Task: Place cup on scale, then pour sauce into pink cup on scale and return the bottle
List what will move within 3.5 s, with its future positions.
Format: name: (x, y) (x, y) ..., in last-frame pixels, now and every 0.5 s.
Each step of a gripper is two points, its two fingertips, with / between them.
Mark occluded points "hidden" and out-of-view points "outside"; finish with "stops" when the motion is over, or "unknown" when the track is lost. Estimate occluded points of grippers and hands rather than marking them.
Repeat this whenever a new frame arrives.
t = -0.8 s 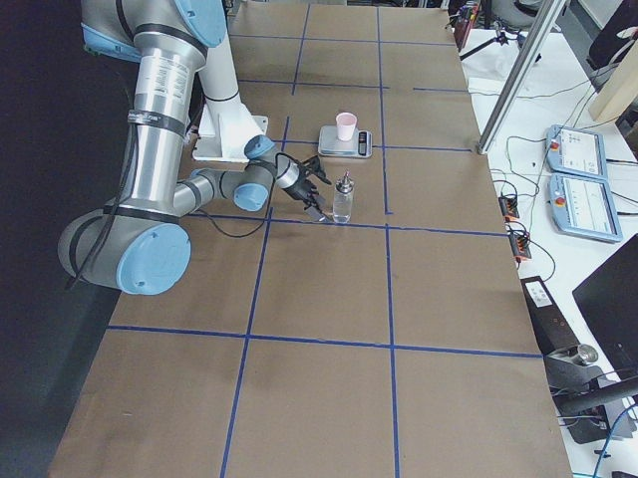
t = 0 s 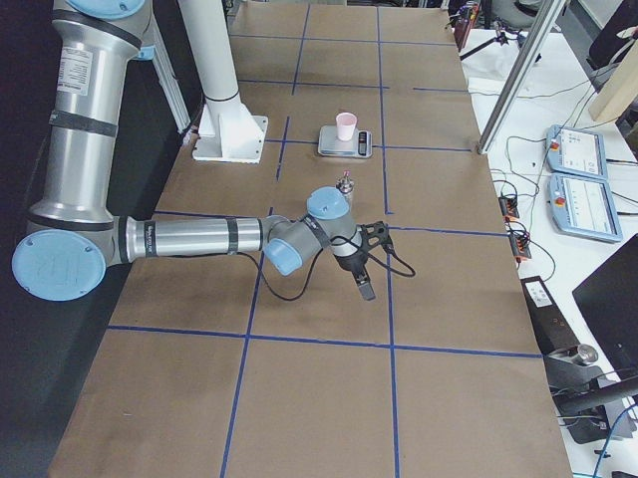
robot's right gripper: (363, 276)/(373, 301) (368, 304)/(377, 336) (359, 302)/(359, 337) stops

